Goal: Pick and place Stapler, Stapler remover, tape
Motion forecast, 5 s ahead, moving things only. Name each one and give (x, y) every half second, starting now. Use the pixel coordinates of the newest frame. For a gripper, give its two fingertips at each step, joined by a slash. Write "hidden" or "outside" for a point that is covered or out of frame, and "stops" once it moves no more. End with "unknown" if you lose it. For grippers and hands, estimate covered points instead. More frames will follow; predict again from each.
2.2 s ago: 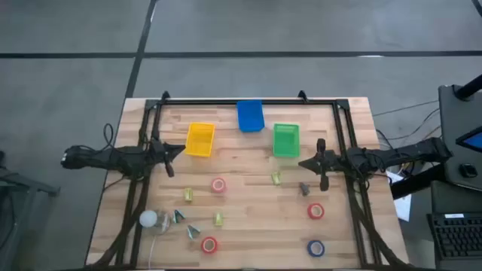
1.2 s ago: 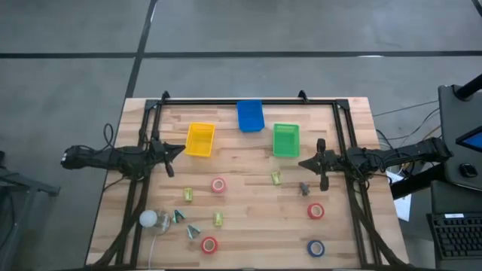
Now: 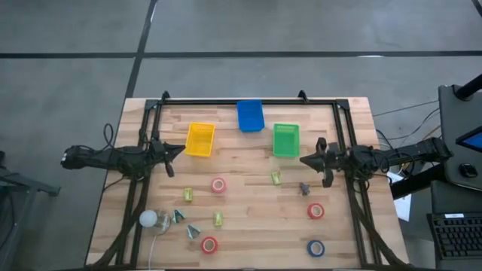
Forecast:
robot's right gripper: (300, 159)/(300, 159) (300, 173)/(299, 172) (297, 213)/(299, 206) (307, 223)/(311, 216) (311, 220)/(315, 213) (311, 219)/(314, 213) (311, 218)/(312, 216) (310, 219)/(311, 217) (306, 215)/(307, 213) (294, 202)/(294, 200) (282, 175)/(282, 172)

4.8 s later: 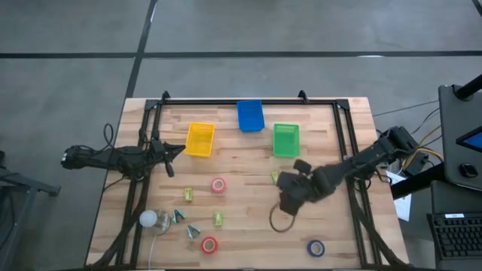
robot's right gripper: (284, 186)/(285, 184) (281, 159)/(282, 157) (279, 143)/(280, 141) (280, 141)/(281, 140) (280, 142)/(281, 141) (280, 141)/(283, 138) (279, 145)/(284, 140) (280, 142)/(285, 136) (280, 151)/(285, 145) (279, 165)/(283, 158) (284, 189)/(287, 180)

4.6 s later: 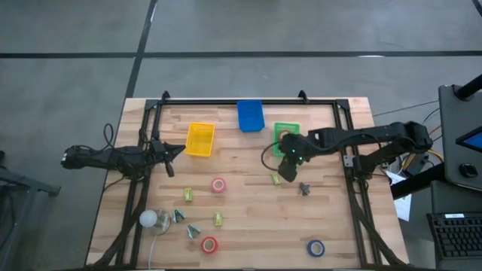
blue tape roll: (316, 248) (316, 248) (316, 248) (316, 248) (316, 248) (315, 248) (314, 244) (309, 236) (302, 227) (289, 184) hidden
robot's right gripper: (280, 167)/(283, 160) (286, 195)/(288, 186) (301, 221)/(303, 212) (314, 240)/(318, 232) (318, 248)/(322, 240) (318, 246)/(322, 239) (316, 241)/(319, 236) (314, 235)/(314, 233) (302, 222)/(303, 220) (289, 181)/(290, 179) (292, 140)/(293, 139)

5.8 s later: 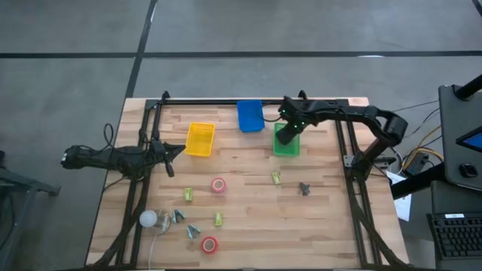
robot's right gripper: (288, 134)/(289, 132) (286, 130)/(290, 127) (285, 132)/(290, 127) (281, 160)/(282, 159) (292, 173)/(292, 173) (298, 173)/(298, 172) (303, 178)/(303, 178) stops

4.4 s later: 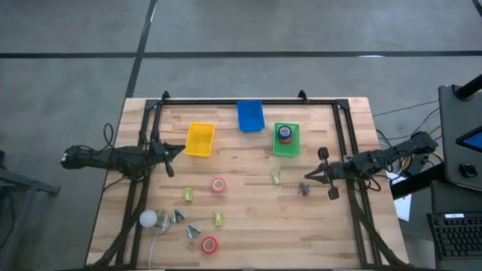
pink tape roll: (218, 185) (218, 185) (218, 185) (218, 185) (218, 185) (218, 185) (216, 182) (210, 162) (204, 145) hidden hidden
robot's left gripper: (184, 147)/(185, 148) (185, 141)/(185, 142) (199, 159)/(199, 163) (213, 178)/(214, 189) (222, 186)/(223, 197) (219, 186)/(221, 196) (219, 188)/(220, 191) (216, 173)/(217, 177) (205, 142)/(208, 144) (203, 134)/(206, 136) (205, 136)/(207, 138)

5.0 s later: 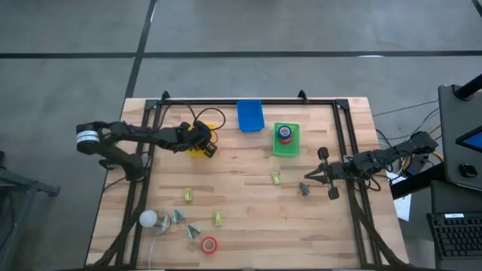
pink tape roll: hidden hidden (203, 136) hidden hidden hidden hidden hidden hidden hidden (229, 141)
robot's left gripper: (205, 136)/(207, 138) (203, 134)/(208, 137) (207, 136)/(213, 142) (210, 147)/(214, 154) (198, 136)/(203, 143) (201, 137)/(205, 144) (203, 138)/(204, 141) (207, 138)/(208, 145) (207, 138)/(207, 140) (214, 131)/(215, 133) (235, 147)/(236, 149)

